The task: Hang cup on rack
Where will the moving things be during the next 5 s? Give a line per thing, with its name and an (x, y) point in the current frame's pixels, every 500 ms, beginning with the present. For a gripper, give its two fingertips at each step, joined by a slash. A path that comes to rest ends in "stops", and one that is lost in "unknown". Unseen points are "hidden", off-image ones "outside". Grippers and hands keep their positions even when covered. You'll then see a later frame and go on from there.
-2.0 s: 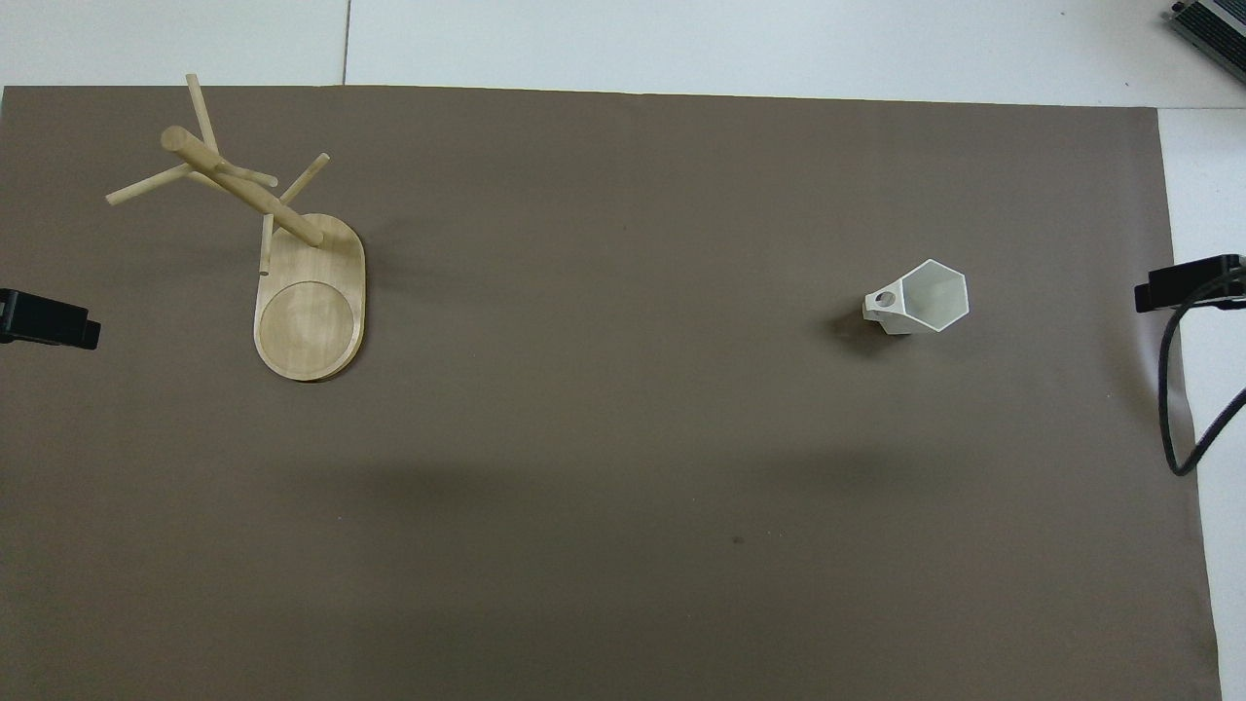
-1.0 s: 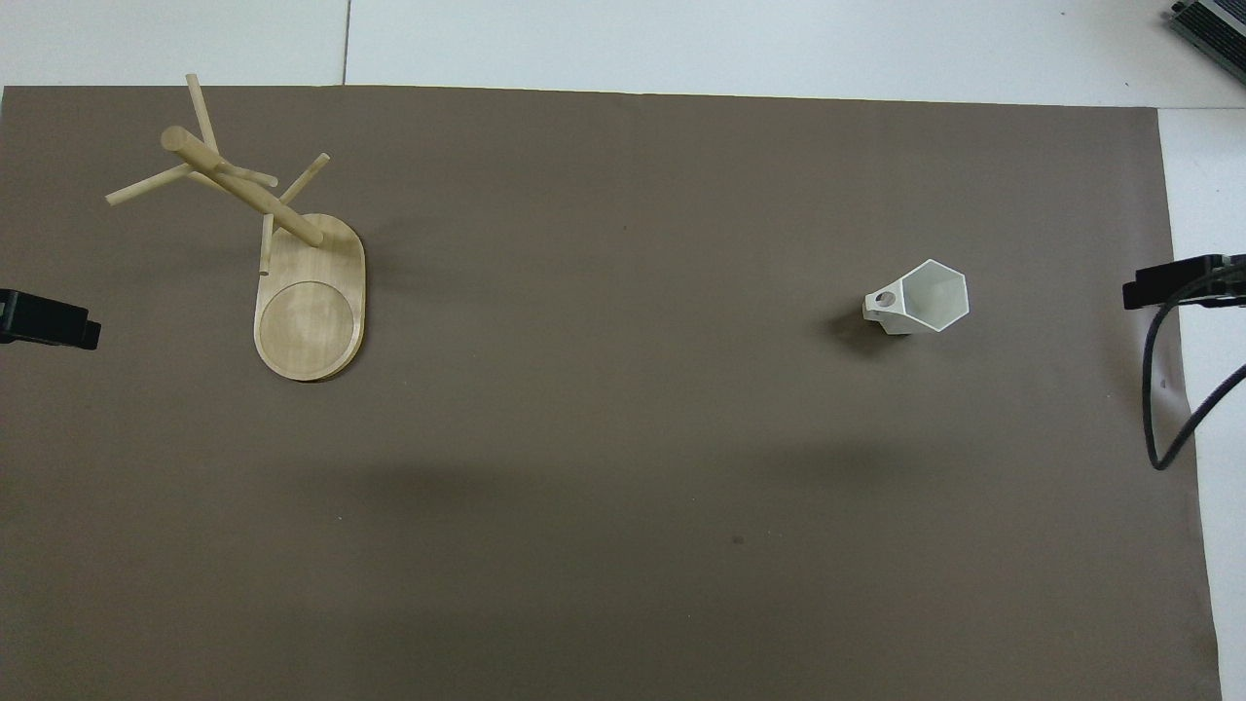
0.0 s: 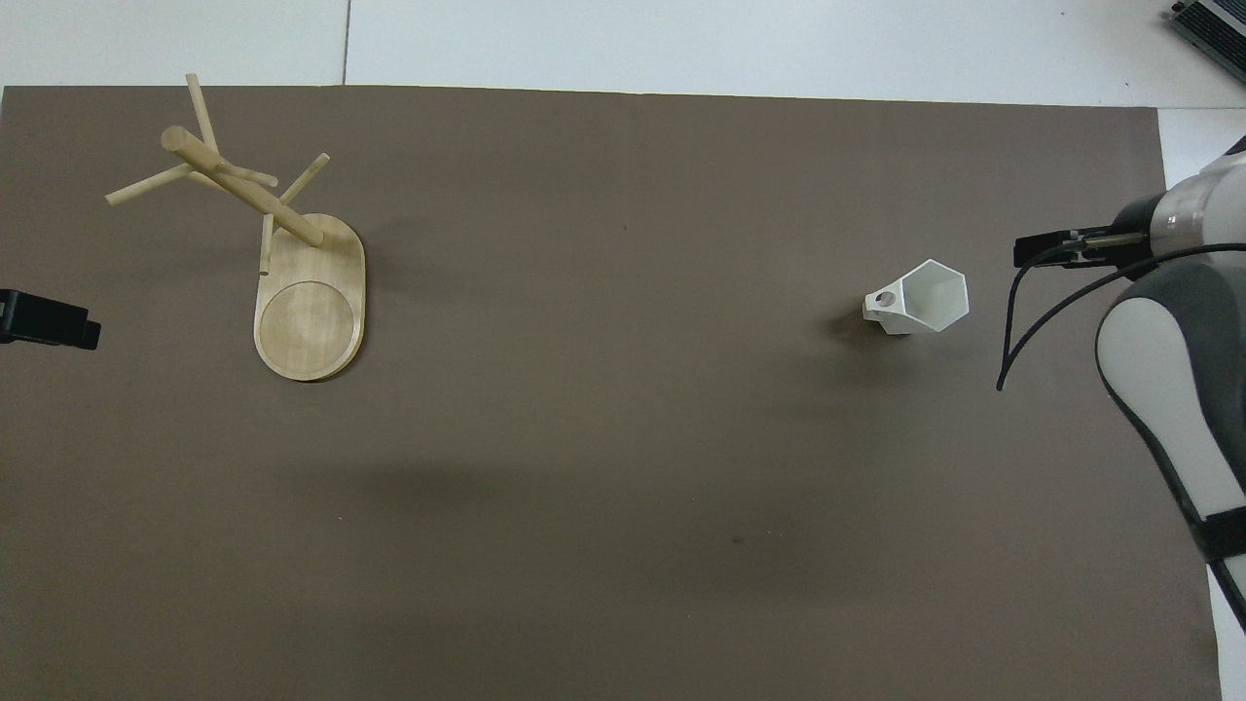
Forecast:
white hexagonal cup: (919, 298) (919, 298) (919, 298) (919, 298) (919, 296) (930, 291) (943, 289) (945, 302) (871, 313) (645, 320) (509, 323)
robot's left gripper: (85, 332)/outside (85, 332)/outside (85, 332)/outside (85, 332)/outside (85, 332)/outside (85, 332)/outside (85, 332)/outside (85, 333)/outside (87, 335)/outside (115, 350)/(15, 320) (196, 385)/(135, 326)
robot's right gripper: (1094, 250)/(1011, 254) (1039, 268)/(963, 270) (1012, 287)/(941, 287) (999, 288)/(932, 288) (973, 289)/(949, 289) (964, 287)/(959, 287) (977, 287)/(972, 287) (989, 297)/(984, 298) (850, 317)/(845, 318) (679, 319)/(675, 319) (512, 342)/(507, 341)

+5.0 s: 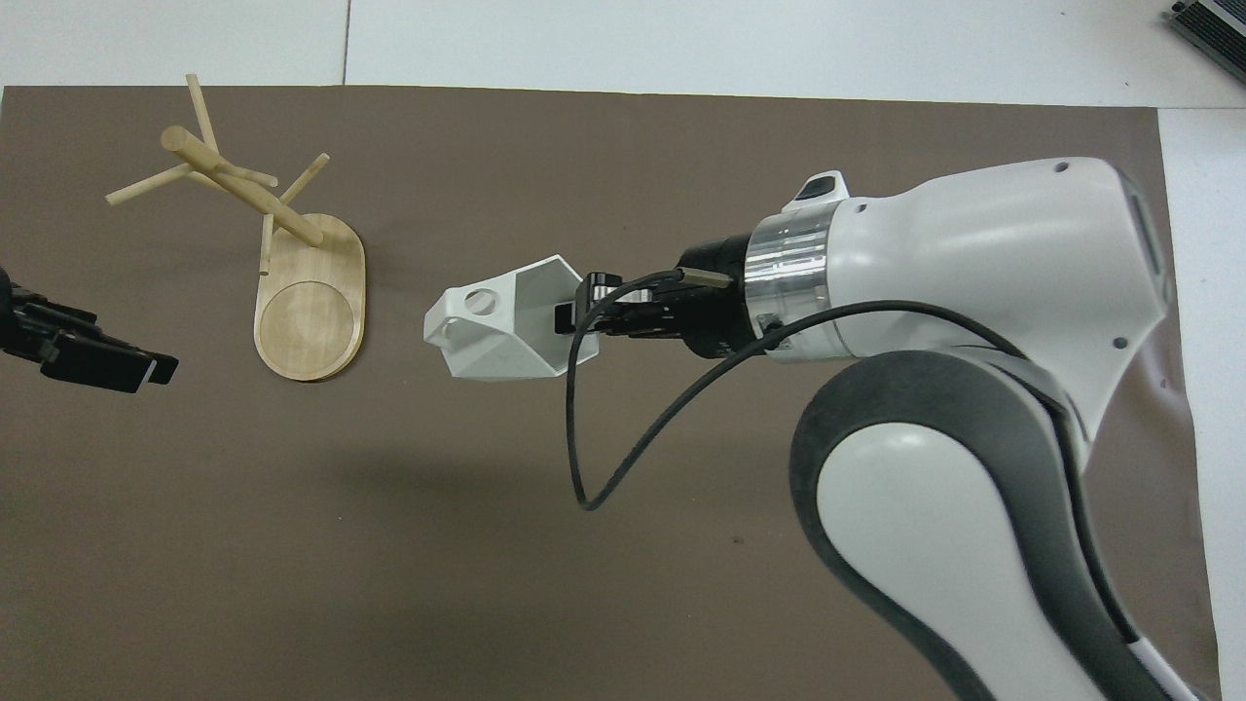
white hexagonal cup: (514, 321) (432, 356) (427, 355) (413, 351) (408, 349) (401, 349) (397, 353) (396, 355) (395, 356) (397, 362) (394, 369)
robot's left gripper: (192, 382)/(129, 326) (229, 432)/(206, 340) (327, 450)/(314, 358) (379, 463)/(371, 366) (388, 447)/(377, 349) (395, 439)/(382, 341) (397, 438)/(386, 338) (394, 422)/(386, 349) (395, 423)/(387, 350) (397, 430)/(391, 357) (380, 433)/(371, 363)
robot's right gripper: (518, 339)/(513, 338) (488, 354)/(483, 353) (476, 359)/(471, 358) (473, 359)/(468, 357) (467, 355)/(462, 353) (456, 360)/(451, 358) (456, 360)/(451, 358) (454, 363)/(449, 361) (454, 363)/(449, 361) (470, 362)/(434, 348) (503, 363)/(420, 337)

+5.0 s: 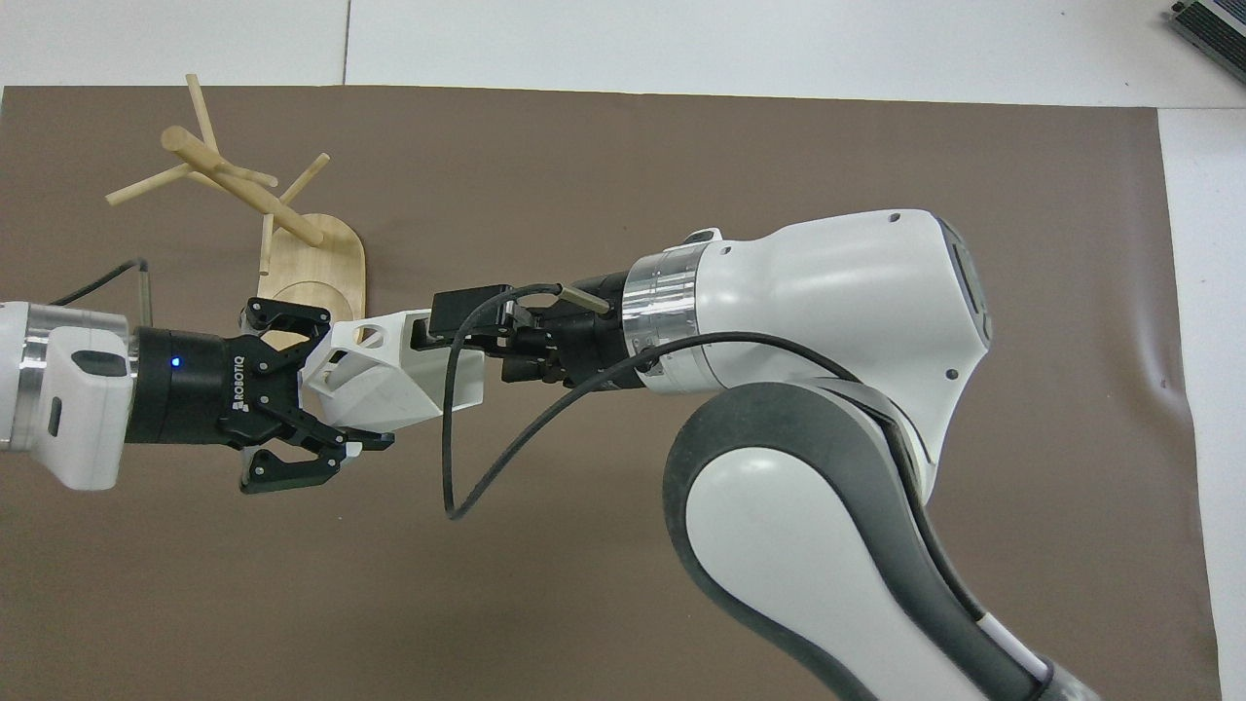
white hexagonal cup: (393, 370) (360, 335) (349, 303) (344, 276) (338, 247) (322, 212) (308, 191) (310, 189) (312, 195) (307, 197) (299, 197)
robot's left gripper: (377, 431)/(367, 362) (346, 387)/(317, 330) (358, 365)/(313, 322) (354, 344)/(302, 310) (361, 310)/(305, 284) (346, 263)/(288, 249) (348, 245)/(290, 237) (363, 256)/(306, 248) (359, 254)/(303, 247) (344, 251)/(288, 246) (340, 246)/(289, 250)
robot's right gripper: (504, 361)/(421, 337) (558, 312)/(477, 322) (682, 260)/(601, 291) (854, 206)/(778, 248) (1009, 213)/(928, 245) (1144, 249)/(1049, 270) (1142, 302)/(1044, 306) (1143, 314)/(1045, 317) (1213, 316)/(1108, 314) (1240, 320)/(1135, 313) (1238, 319)/(1134, 313)

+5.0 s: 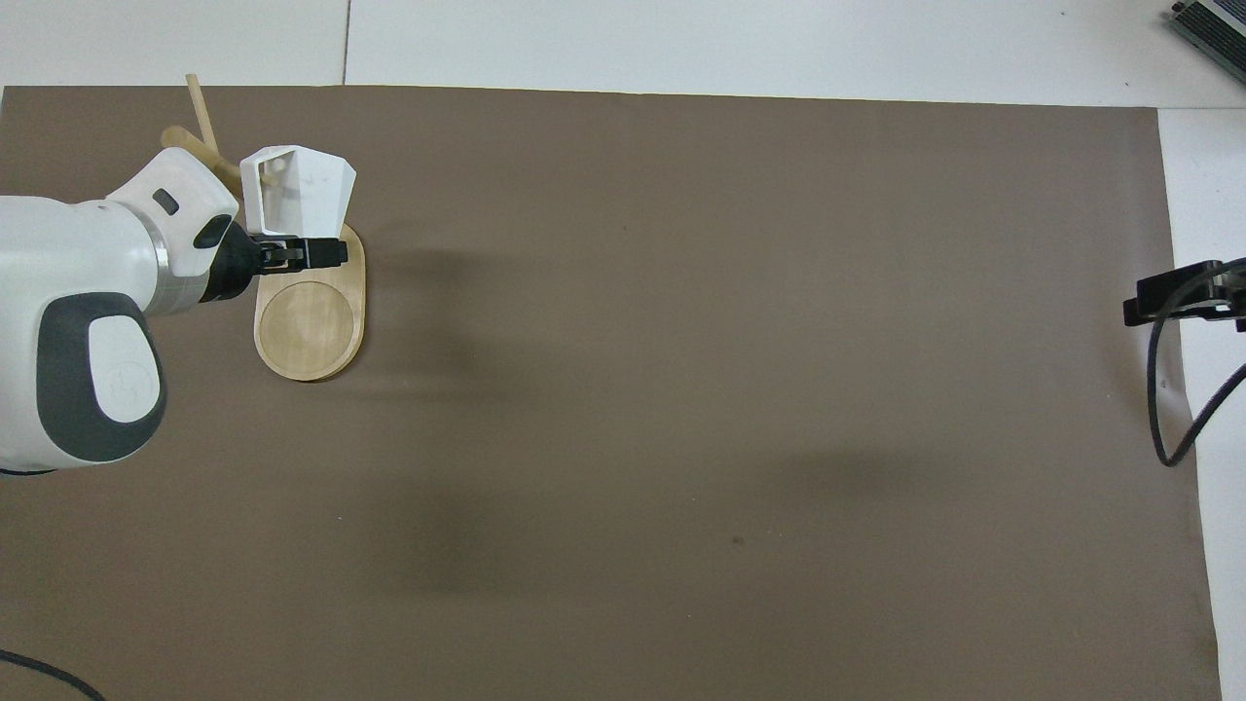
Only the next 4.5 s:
white hexagonal cup: (298, 197) (286, 191) (280, 189) (283, 186) (280, 178) (278, 193) stops
robot's left gripper: (340, 246)/(289, 250) (334, 238)/(287, 250) (332, 231)/(289, 251) (337, 228)/(281, 256) (334, 229)/(273, 256) (303, 268)/(219, 273) (280, 317)/(187, 307) (212, 320)/(104, 305) (188, 320)/(76, 307) (178, 338)/(63, 331)

